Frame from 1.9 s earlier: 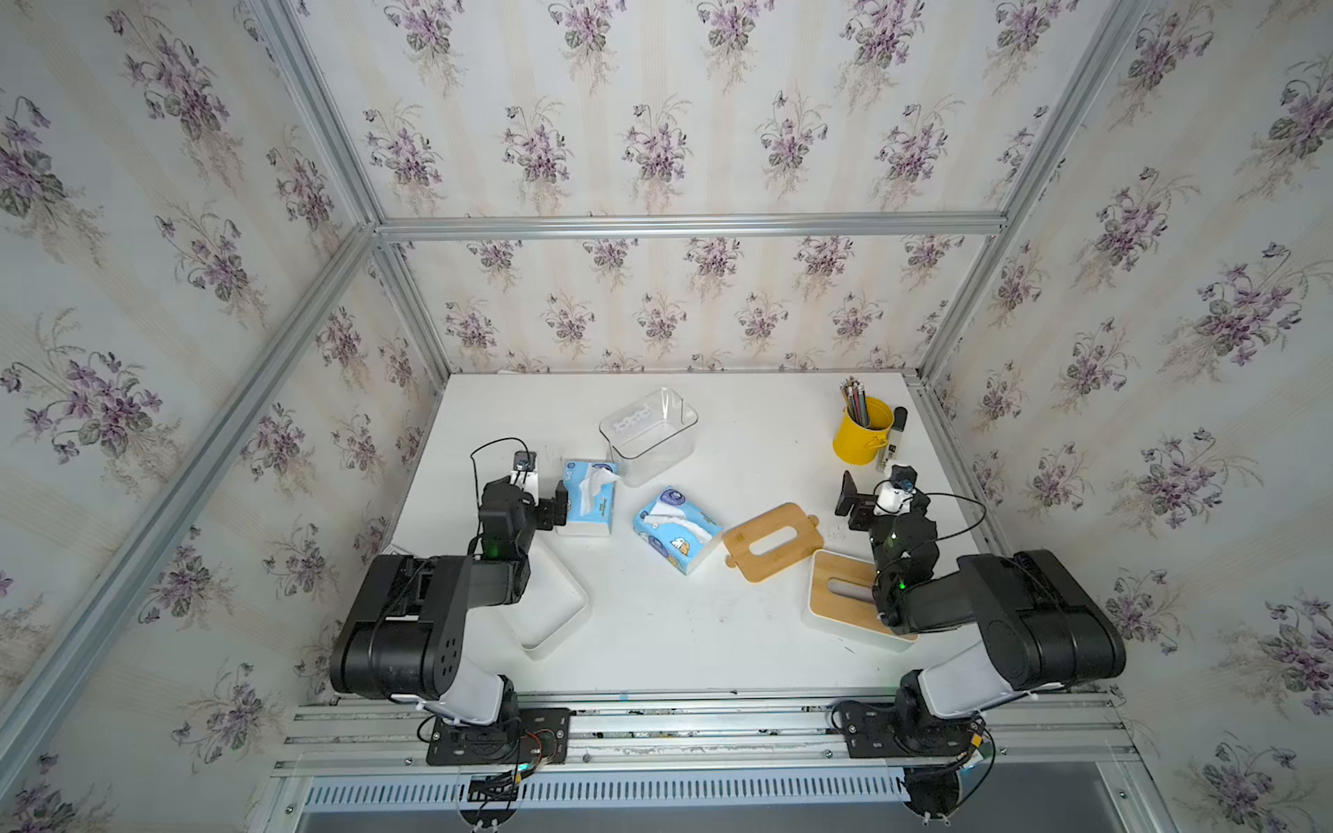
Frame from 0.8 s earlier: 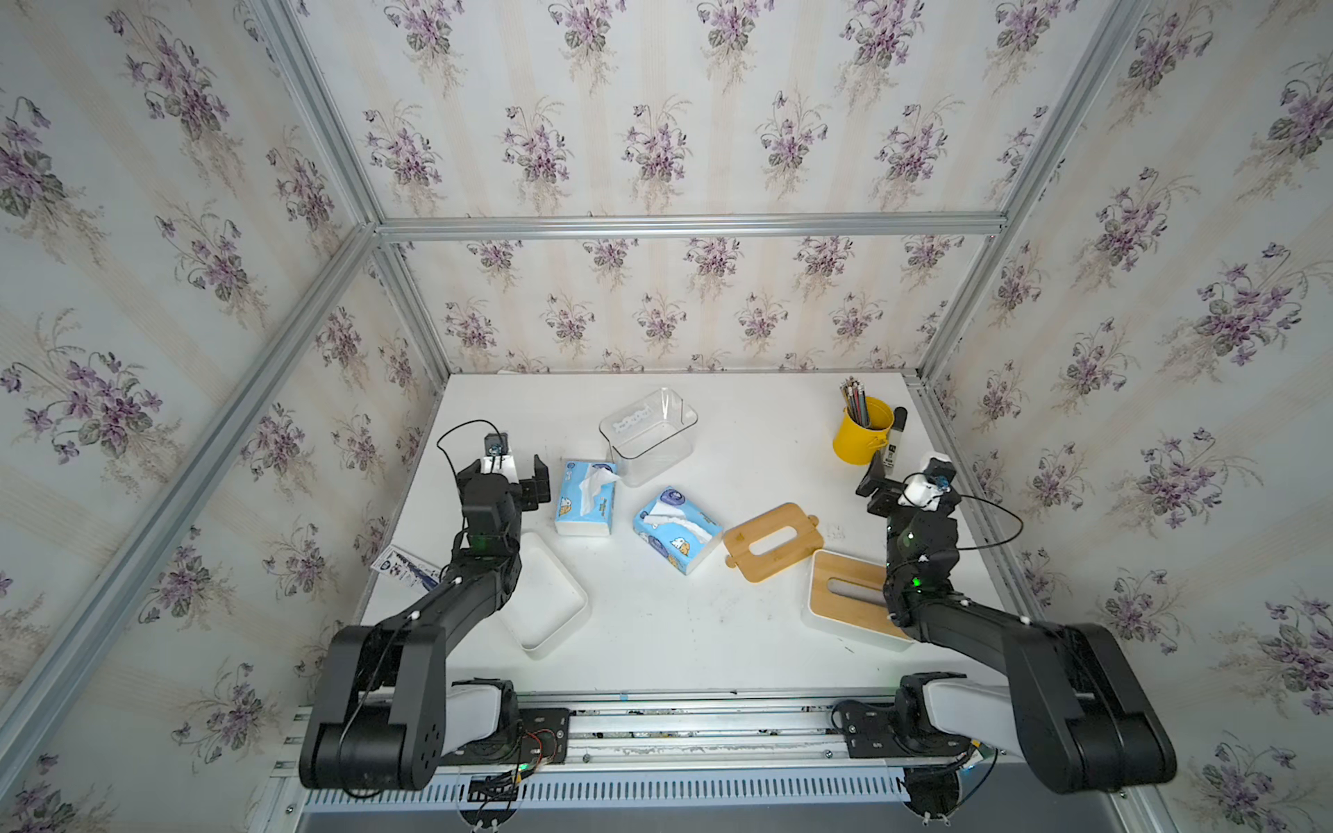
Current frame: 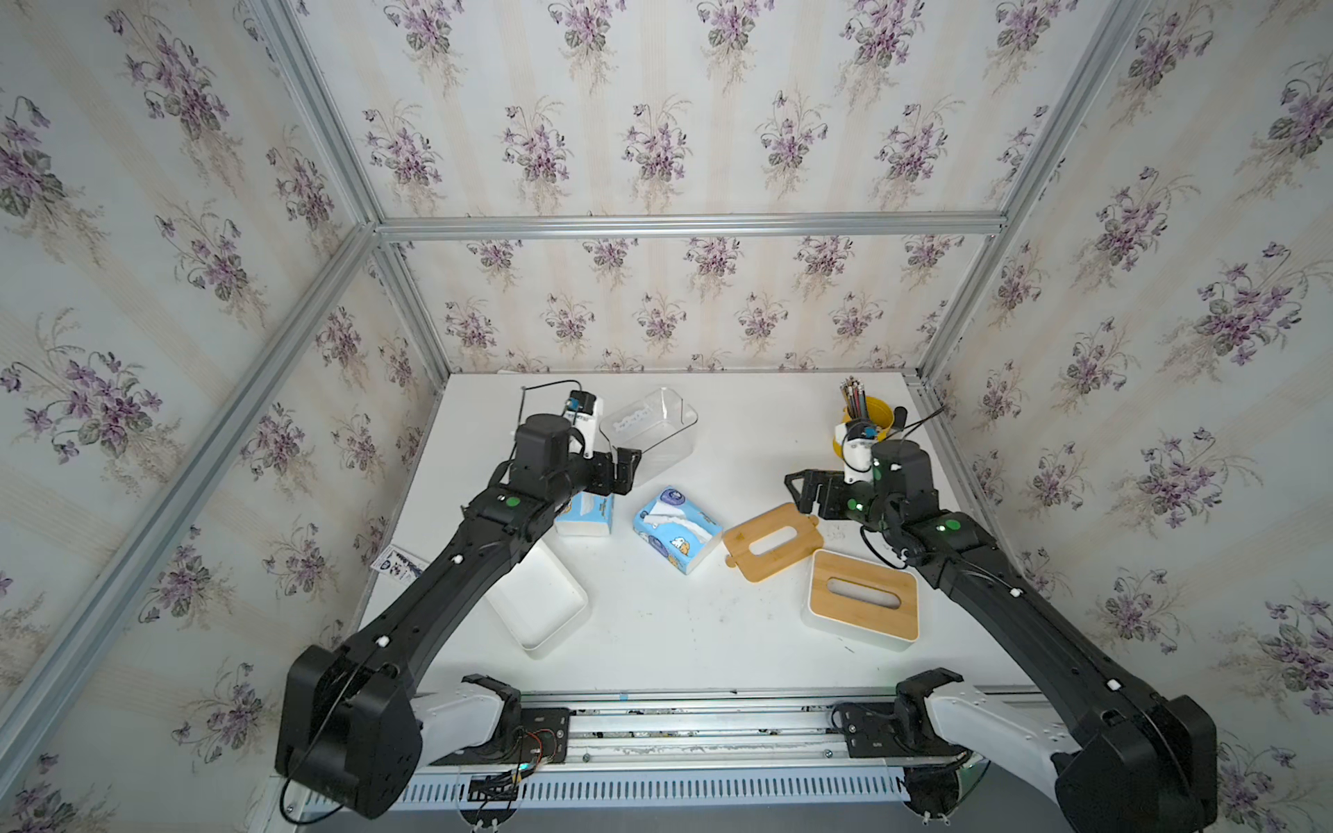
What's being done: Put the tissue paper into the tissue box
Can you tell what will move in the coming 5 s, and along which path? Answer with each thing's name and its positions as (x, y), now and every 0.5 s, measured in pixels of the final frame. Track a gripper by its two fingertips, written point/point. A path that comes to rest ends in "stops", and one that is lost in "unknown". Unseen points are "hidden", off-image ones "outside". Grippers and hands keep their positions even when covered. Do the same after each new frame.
clear plastic tissue box: (650, 435) (650, 435) (650, 438) (671, 450) (689, 470) stops
blue tissue pack: (679, 529) (679, 529) (679, 529) (680, 534) (683, 550) (683, 554) (683, 554) (683, 554) (679, 554) (671, 556) (684, 507)
robot's left gripper: (589, 444)/(637, 453) (617, 444)/(652, 473) (658, 439)/(668, 457) (677, 464)/(678, 466) (690, 494)/(690, 496) (688, 461)/(692, 481) (621, 504)/(654, 521) (630, 520)/(660, 517) (639, 541)/(668, 538) (631, 575)/(660, 571) (614, 536)/(646, 533)
robot's right gripper: (790, 478)/(834, 480) (740, 544)/(781, 532) (739, 548)/(780, 536) (743, 548)/(784, 536) (750, 548)/(792, 539) (734, 563)/(767, 554) (732, 566)/(753, 573) (712, 561)/(730, 573) (699, 560)/(715, 573) (694, 551)/(703, 556) (697, 544)/(700, 545)

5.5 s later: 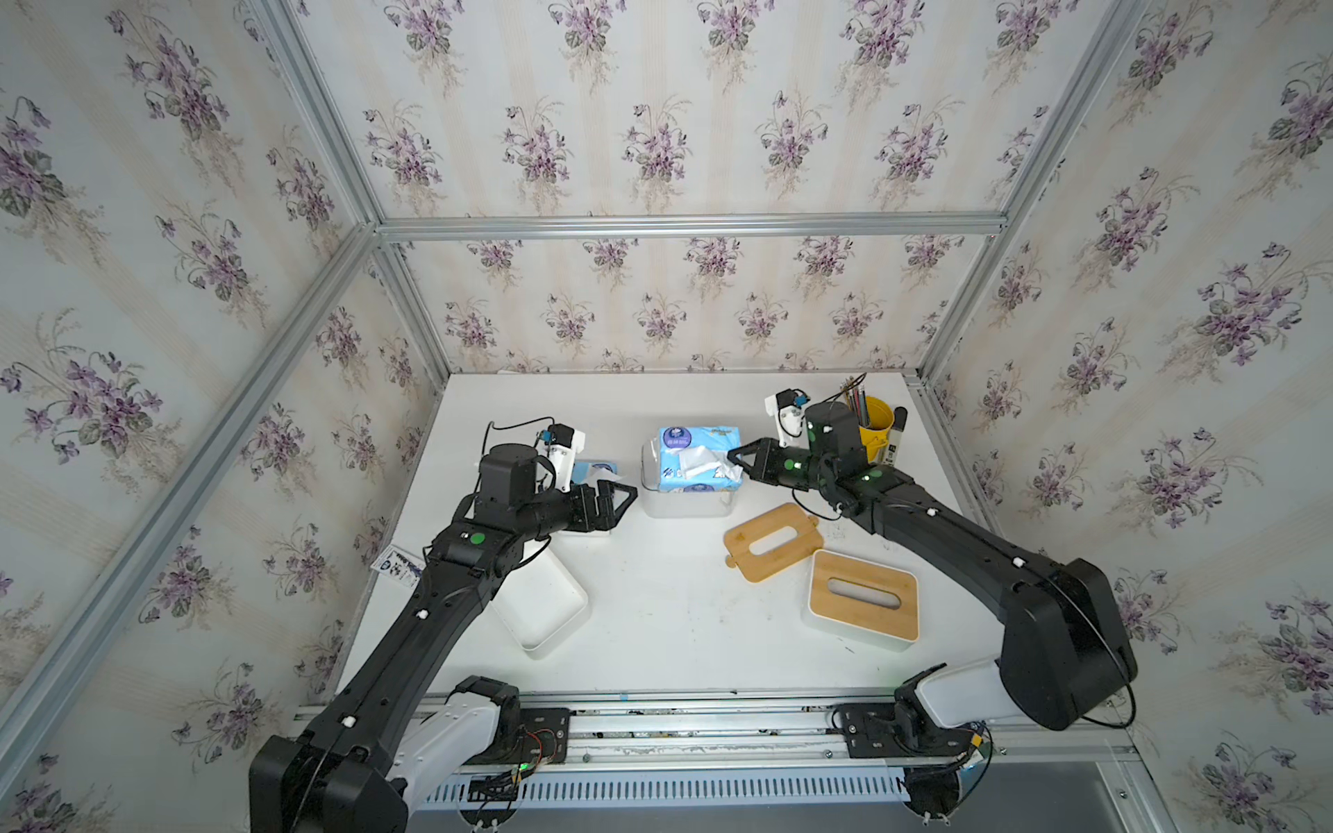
slotted wooden lid: (773, 541) (773, 541) (773, 541) (773, 541) (773, 541) (772, 542) (771, 543) (764, 544) (738, 549) (723, 553) (724, 558)
robot's left gripper: (595, 491)/(635, 491) (596, 503)/(636, 501) (598, 510)/(637, 508) (600, 511)/(638, 509) (610, 512)/(649, 513) (610, 514)/(650, 516) stops
robot's right gripper: (728, 456)/(731, 457) (726, 447)/(729, 448) (719, 457)/(722, 458) (712, 450)/(726, 453) (743, 448)/(767, 448) (711, 476)/(744, 472) (721, 554)/(760, 542) (716, 561)/(753, 547) (662, 549)/(693, 546) (703, 548)/(737, 531) (709, 565)/(742, 546)

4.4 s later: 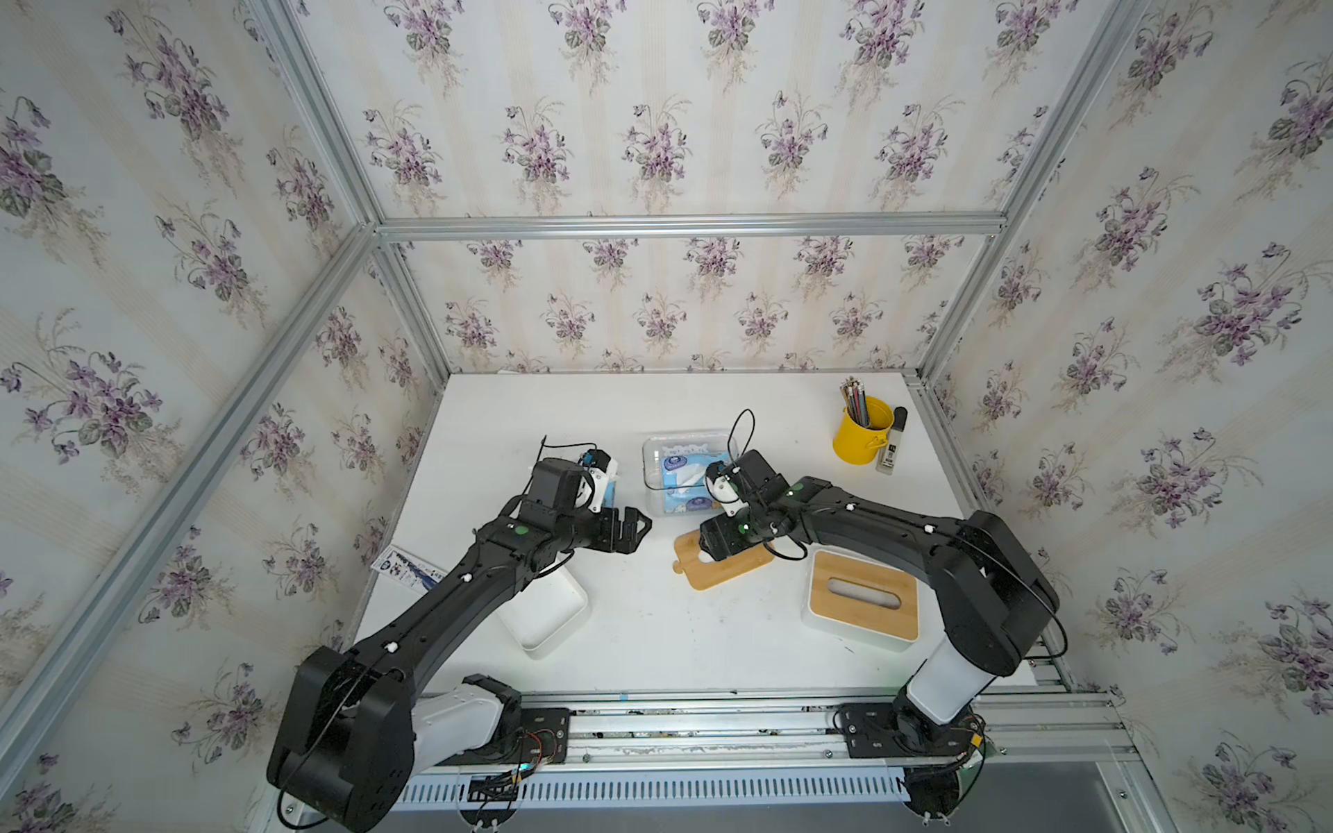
slotted wooden lid: (723, 552) (724, 557) (725, 569) (725, 589) (725, 589) (724, 588) (721, 581) (717, 566) (716, 561) (714, 534) (700, 483)
robot's left gripper: (607, 518)/(650, 524) (606, 520)/(649, 527) (606, 521)/(649, 528) (603, 518)/(647, 526) (601, 518)/(645, 526) (601, 522)/(644, 529) (611, 543)/(652, 545) (657, 546)/(680, 548) (686, 546)/(691, 546) (689, 532)/(692, 531) (671, 469)/(673, 468)
robot's right gripper: (700, 546)/(735, 530) (709, 563)/(742, 544) (710, 598)/(739, 576) (718, 610)/(737, 575) (719, 622)/(732, 586) (720, 617)/(726, 594) (727, 614)/(731, 593) (711, 596)/(715, 573) (709, 591)/(713, 568) (704, 590)/(720, 538) (742, 483)/(782, 451)

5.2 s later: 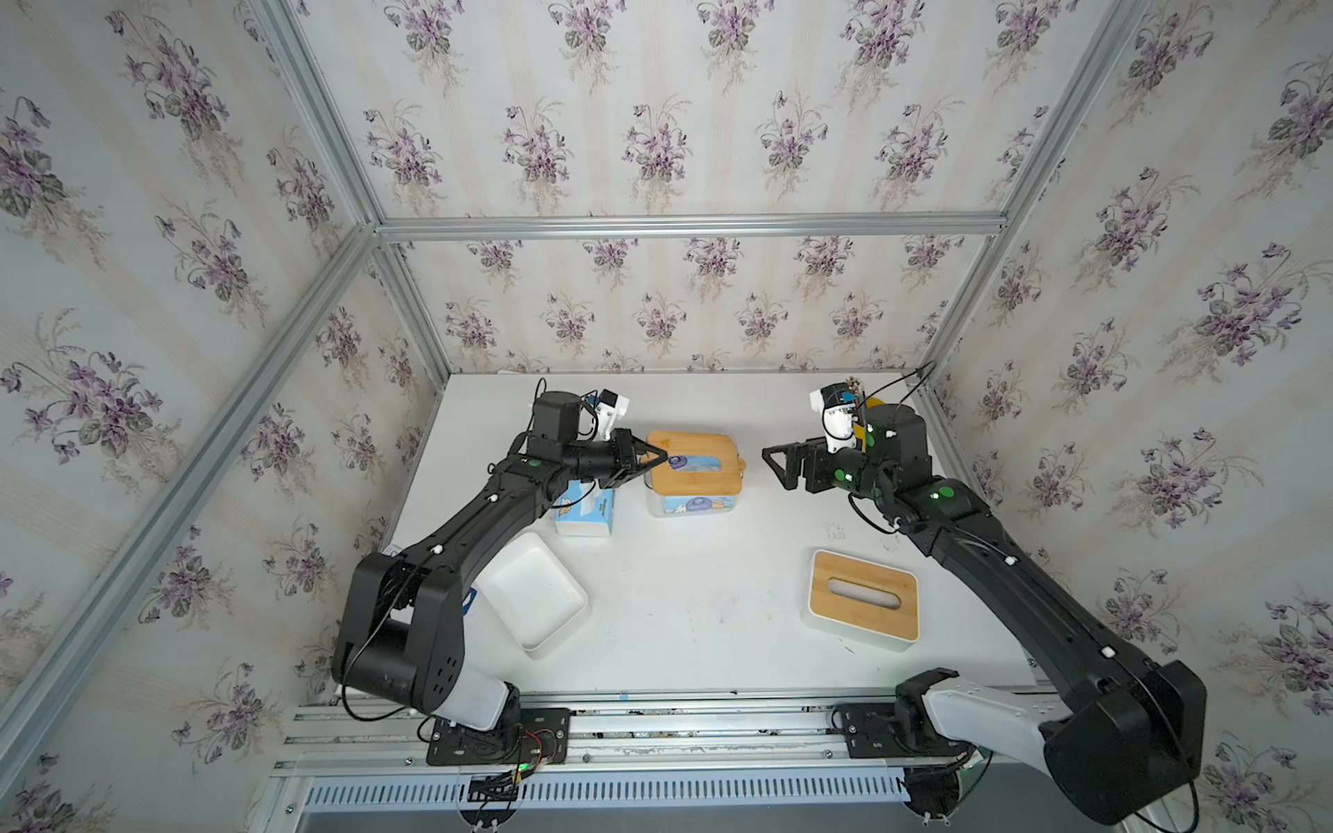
robot's right gripper: (763, 454)/(804, 444) (759, 456)/(798, 458) (759, 462)/(799, 462) (758, 466)/(797, 465) (758, 467)/(797, 467) (757, 468)/(796, 468) (756, 468)/(794, 468) (755, 470)/(793, 470) (751, 466)/(788, 467) (744, 459)/(779, 462) (733, 460)/(761, 462)

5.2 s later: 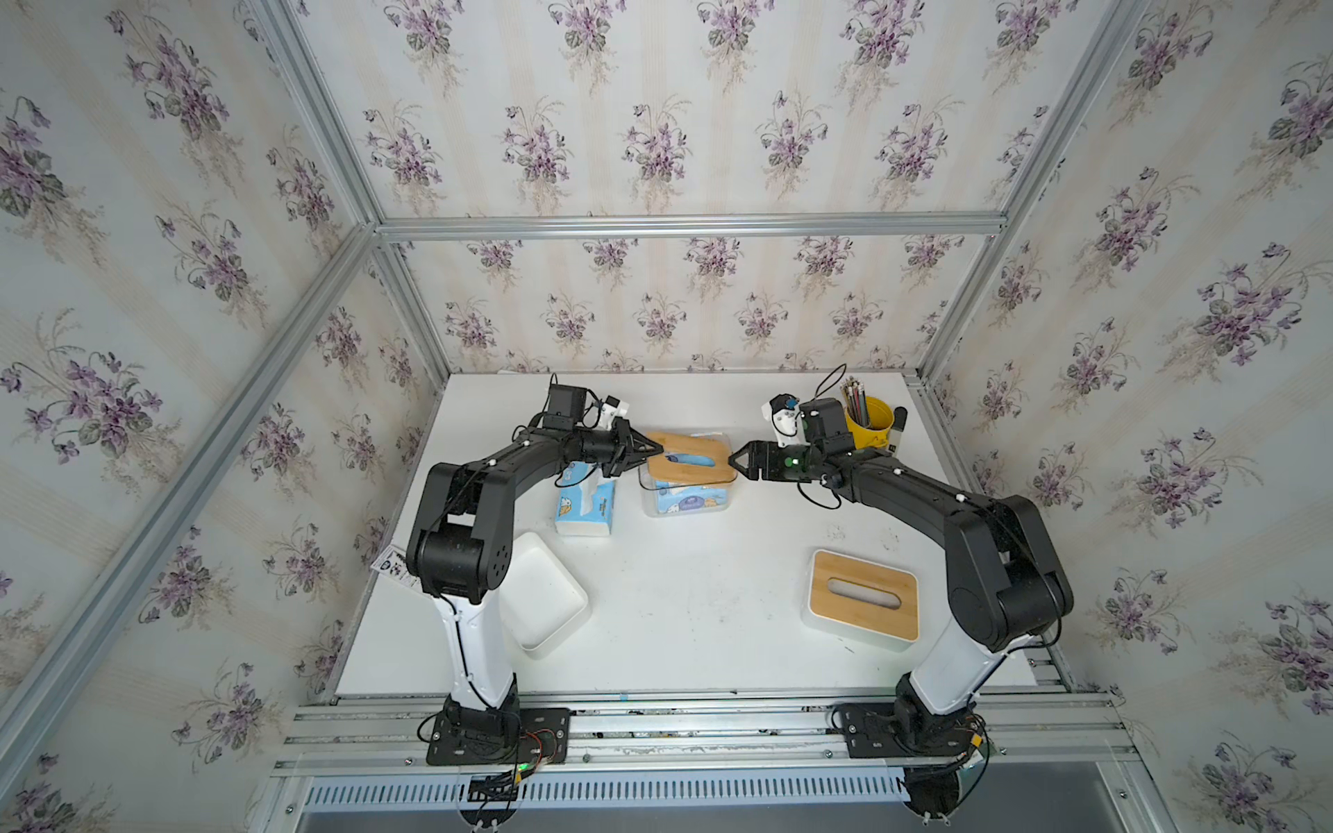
robot's left gripper: (660, 453)/(662, 450) (660, 456)/(662, 453) (662, 456)/(664, 453) (662, 457)/(664, 452) (653, 457)/(663, 445) (631, 453)/(650, 440) (639, 461)/(659, 452) (645, 459)/(663, 453) stops
robot's right gripper: (730, 460)/(758, 462) (723, 462)/(755, 465) (710, 457)/(738, 461) stops

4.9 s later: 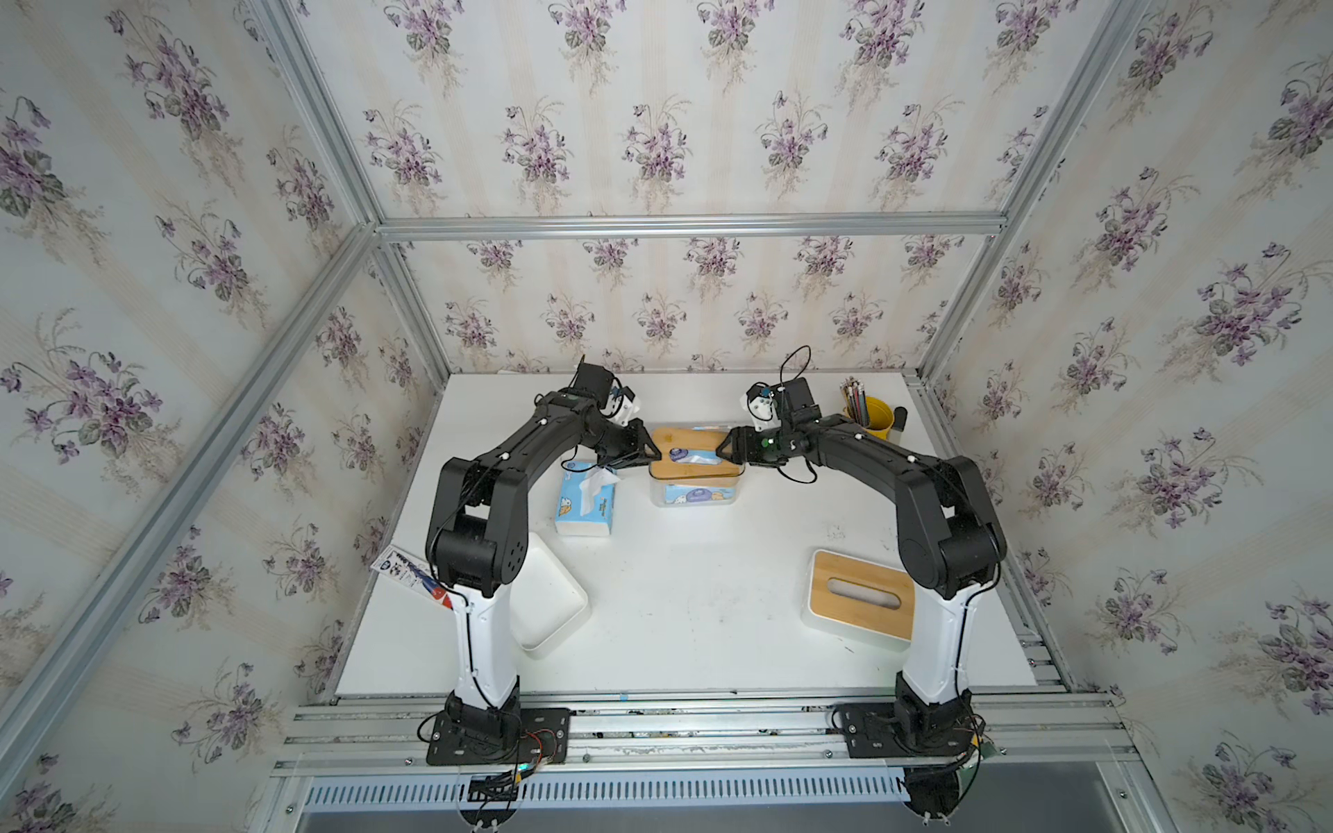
robot's right gripper: (714, 452)/(737, 455) (712, 452)/(734, 454) (708, 454)/(729, 456) (709, 454)/(730, 456) (710, 455)/(731, 457) (712, 453)/(733, 456) (719, 440)/(744, 442) (705, 444)/(725, 431) (692, 461)/(704, 444) (682, 469)/(689, 455) (683, 466)/(687, 458)

